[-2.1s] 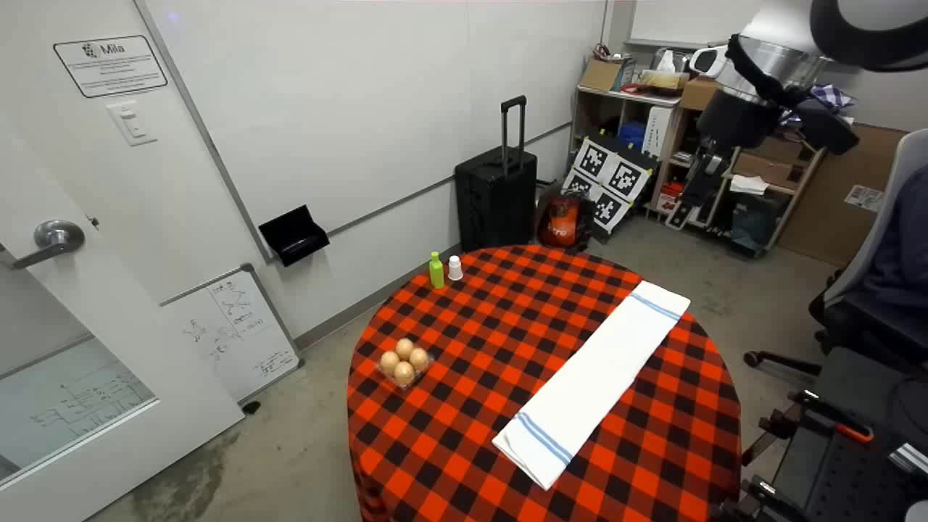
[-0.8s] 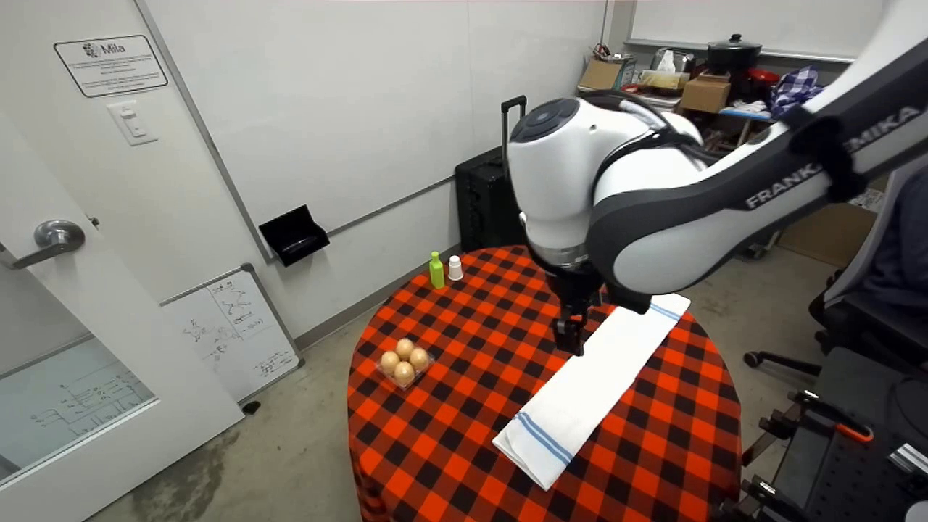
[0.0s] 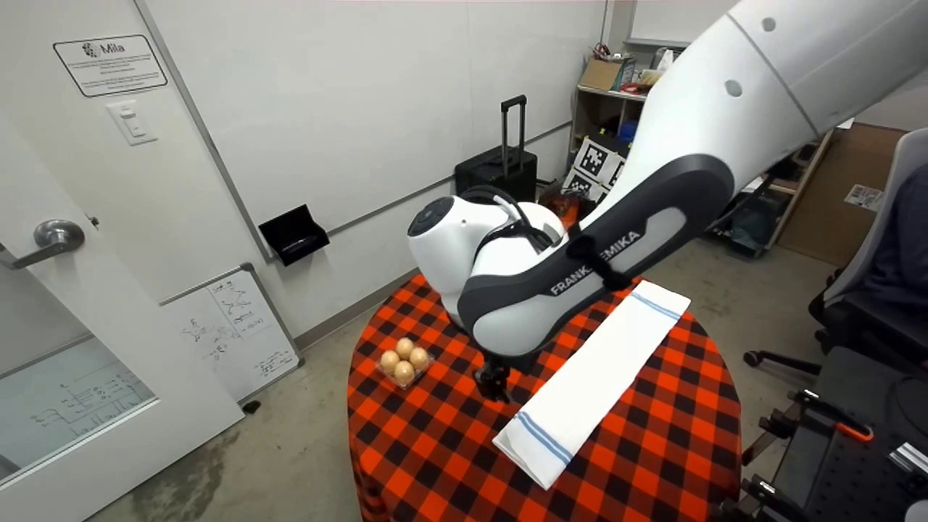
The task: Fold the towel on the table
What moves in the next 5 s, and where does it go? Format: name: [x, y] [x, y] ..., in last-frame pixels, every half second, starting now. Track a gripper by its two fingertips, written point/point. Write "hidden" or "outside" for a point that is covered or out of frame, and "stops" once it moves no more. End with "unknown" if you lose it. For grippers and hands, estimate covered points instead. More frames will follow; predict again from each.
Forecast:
white towel with blue stripes: [594, 380] [594, 380] [594, 380] [594, 380] [594, 380] [594, 380] [594, 380] [594, 380] [589, 383] [564, 394] [540, 397]
gripper: [533, 355]/[509, 397] [532, 424]/[509, 470] [529, 417]/[502, 457] [530, 419]/[503, 455] [535, 421]/[508, 455] [535, 429]/[507, 463] [532, 437]/[512, 462] [524, 448]/[520, 453] [504, 451]/[503, 453] [443, 439]/[442, 442] [401, 415]/[400, 418]

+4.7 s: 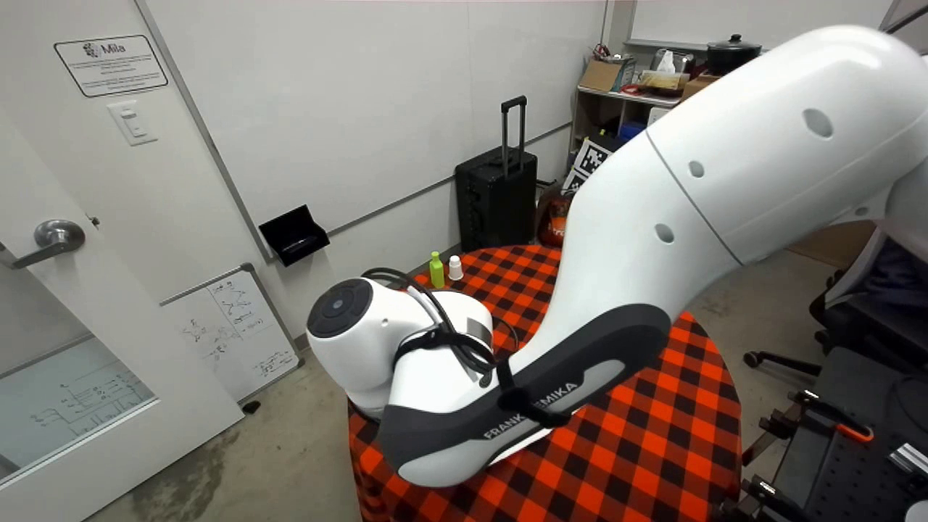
white towel with blue stripes: [551, 400] [534, 396] [527, 384] [543, 364] [570, 346] [599, 327] [603, 326] [602, 332] [600, 337] [595, 344] [588, 351]
gripper: [425, 436]/[424, 439] [400, 396]/[399, 399] [445, 330]/[444, 332] [510, 283]/[510, 286] [577, 262]/[576, 264] [629, 229]/[628, 232] [629, 232]/[629, 234] [627, 234]/[628, 237] [619, 245]/[620, 247] [611, 247]/[611, 249] [590, 270]/[591, 272]

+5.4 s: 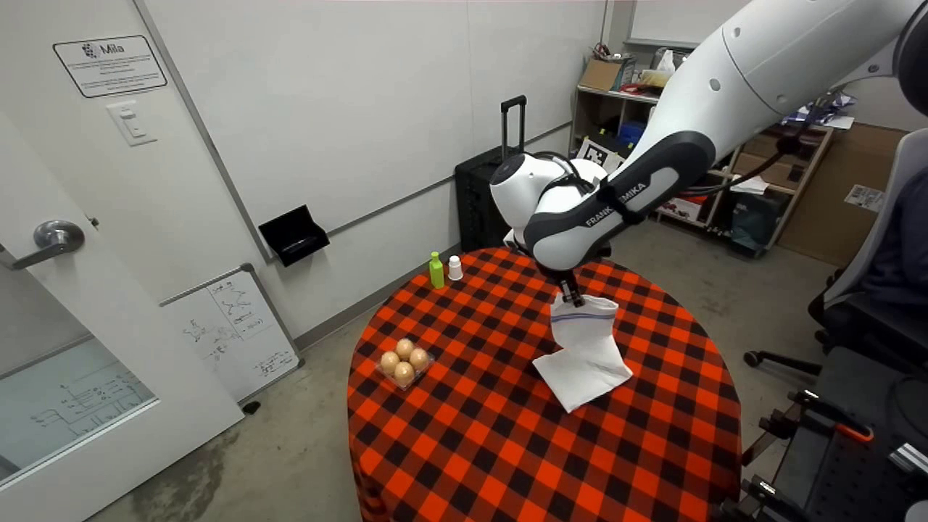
white towel with blue stripes: [583, 357] [581, 370] [577, 372] [572, 372] [573, 373] [580, 374] [586, 372] [586, 371] stops
gripper: [579, 301]/[579, 302] [571, 347]/[571, 349] [540, 353]/[539, 355] [524, 347]/[524, 349] [553, 361]/[552, 363] [584, 358]/[583, 360] [614, 352]/[613, 353] [609, 344]/[609, 346] [582, 322]/[582, 323] [590, 323]/[589, 325] [596, 331]/[595, 337]

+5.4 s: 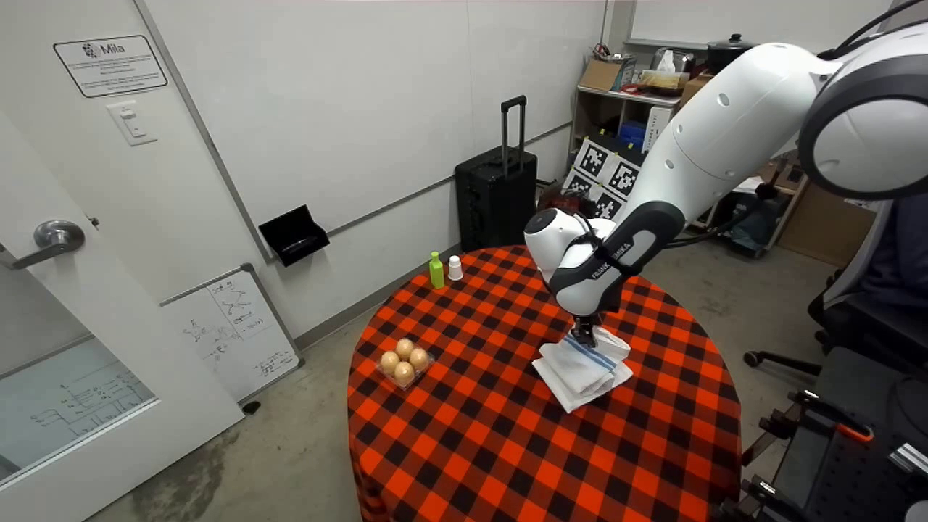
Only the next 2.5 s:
gripper: [597, 323]/[593, 344] [588, 311]/[582, 342] [573, 313]/[561, 344] [597, 302]/[577, 333] [637, 292]/[621, 326] [643, 292]/[627, 326]

